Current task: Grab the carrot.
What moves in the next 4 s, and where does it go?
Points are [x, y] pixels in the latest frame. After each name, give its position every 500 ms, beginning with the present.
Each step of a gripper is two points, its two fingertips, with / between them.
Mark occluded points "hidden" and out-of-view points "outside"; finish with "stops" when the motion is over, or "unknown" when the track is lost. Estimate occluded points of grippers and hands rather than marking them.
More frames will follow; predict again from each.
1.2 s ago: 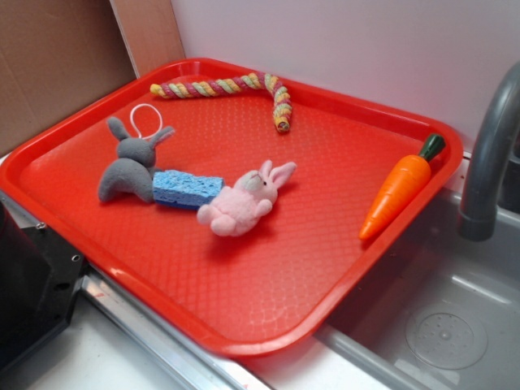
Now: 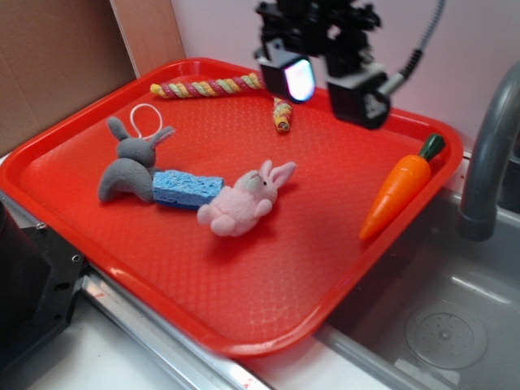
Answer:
orange toy carrot: [401, 188] [395, 180] [399, 184] [389, 180] [377, 173] [364, 164] [338, 145] [311, 126] [295, 115]
robot's right gripper: [313, 106]/[371, 124] [370, 155]/[426, 186] [391, 165]/[447, 194] [353, 176]/[400, 204] [330, 169]/[378, 199] [368, 169]/[405, 207] [370, 177]/[398, 204] [358, 180]/[385, 205] [194, 57]/[231, 72]

